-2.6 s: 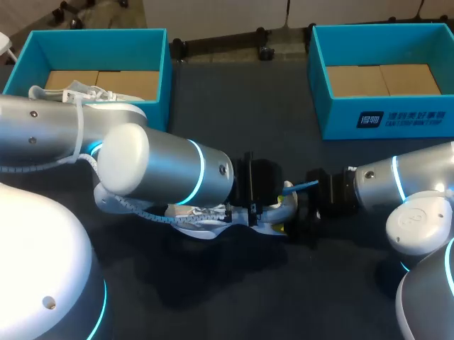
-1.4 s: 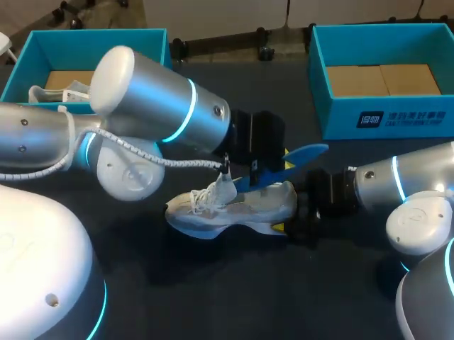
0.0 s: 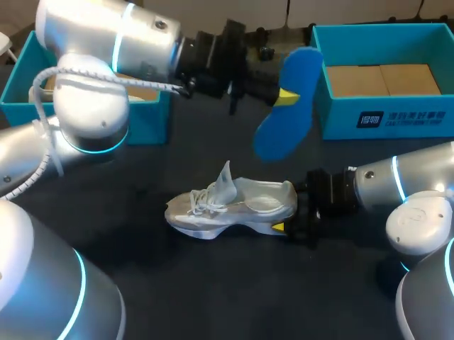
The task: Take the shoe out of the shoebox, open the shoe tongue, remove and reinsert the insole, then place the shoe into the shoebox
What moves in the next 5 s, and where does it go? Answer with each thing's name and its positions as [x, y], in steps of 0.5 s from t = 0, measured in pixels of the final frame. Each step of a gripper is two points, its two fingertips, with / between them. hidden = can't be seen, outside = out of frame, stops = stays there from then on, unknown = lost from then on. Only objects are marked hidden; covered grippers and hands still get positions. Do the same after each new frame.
blue and black insole: [289, 106] [279, 94] [275, 98] [266, 101] [263, 94] [262, 94] [262, 106] [265, 119] [276, 126] stops
robot's left gripper: [298, 96]/[298, 98] [283, 80]/[283, 82] [276, 83]/[276, 84] [270, 81]/[270, 82] [269, 66]/[269, 66] [271, 65]/[270, 65] [271, 85]/[270, 85] [273, 92]/[273, 92] [281, 96]/[280, 96] stops

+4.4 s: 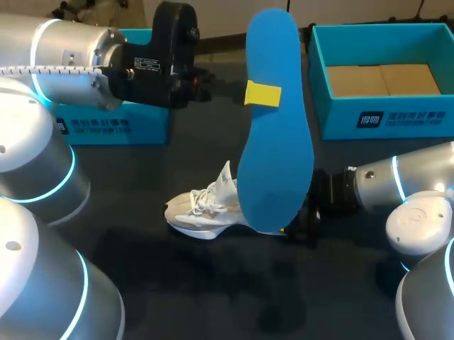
robot's right gripper: [273, 227]/[275, 199] [273, 230]/[275, 198] [281, 227]/[282, 195] [287, 220]/[288, 187] [288, 211]/[290, 178] [283, 207]/[286, 175] [282, 209]/[287, 177] [281, 210]/[284, 177] [275, 206]/[279, 174] [275, 208]/[278, 176] [273, 205]/[276, 172]

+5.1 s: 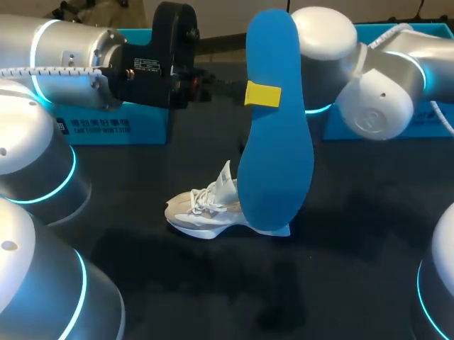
white and beige sneaker: [231, 207] [231, 207] [231, 207] [232, 206] [232, 200] [234, 191] [241, 189] [246, 184] [250, 181] [255, 180] [257, 182]
robot's right gripper: [273, 202]/[275, 170] [258, 194]/[258, 165] [255, 203]/[254, 175] [255, 201]/[255, 190] [255, 195]/[255, 194] [259, 192]/[260, 191] [267, 196]/[268, 195] [268, 196]/[269, 196] [271, 199]/[272, 199] [273, 199]/[274, 199] [276, 202]/[277, 202]

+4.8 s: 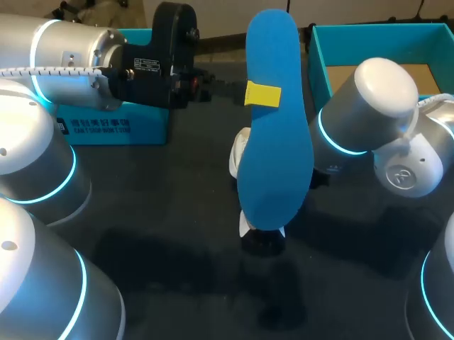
white and beige sneaker: [258, 178] [257, 186] [255, 189] stops
robot's right gripper: [275, 199]/[277, 199] [273, 205]/[274, 205] [260, 202]/[277, 206] [258, 196]/[290, 203] [259, 184]/[288, 196] [269, 160]/[294, 176] [278, 144]/[298, 164] [277, 144]/[296, 165] [296, 123]/[302, 149] [306, 107]/[305, 133] [305, 110]/[305, 136]

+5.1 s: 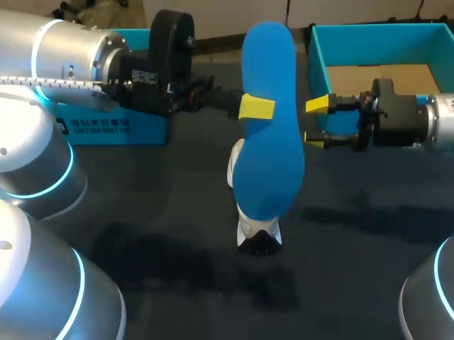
blue and black insole: [270, 125] [250, 126] [250, 120] [247, 130] [243, 140] [243, 148] [248, 145] [253, 142] [262, 140] [271, 138] [272, 135]
robot's left gripper: [275, 108]/[274, 109] [254, 125]/[253, 127] [252, 122]/[251, 124] [252, 125]/[252, 128] [247, 141]/[246, 144] [239, 159]/[239, 161] [238, 167]/[238, 168] [254, 154]/[254, 155] [271, 156]/[271, 157] [277, 149]/[277, 151] [277, 147]/[277, 148]
robot's right gripper: [306, 110]/[305, 136] [306, 110]/[305, 136] [306, 109]/[305, 136] [306, 110]/[305, 136] [306, 110]/[305, 136] [306, 109]/[305, 136] [302, 111]/[303, 139] [291, 116]/[293, 141] [281, 121]/[282, 135] [276, 122]/[277, 134] [275, 128]/[275, 131]

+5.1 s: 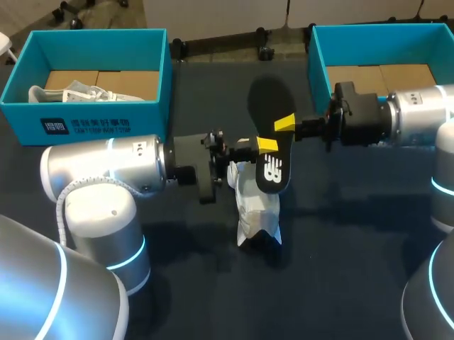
blue and black insole: [272, 133] [275, 136] [276, 143] [275, 147] [272, 149] [271, 150] [270, 151] [268, 149] stops
robot's left gripper: [277, 147]/[277, 148] [268, 139]/[264, 155] [253, 128]/[242, 155] [256, 115]/[232, 143] [264, 117]/[230, 142] [272, 115]/[233, 136] [281, 111]/[237, 125] [288, 106]/[243, 113] [294, 107]/[248, 111] [295, 105]/[249, 109] [285, 109]/[241, 118]
robot's right gripper: [275, 129]/[275, 130] [277, 131]/[277, 132] [280, 137]/[280, 138] [276, 143]/[276, 144] [273, 142]/[274, 143] [273, 144]/[273, 145] [273, 145]/[273, 146] [271, 144]/[271, 145] [270, 142]/[270, 143] [271, 142]/[271, 143] [274, 140]/[274, 141]

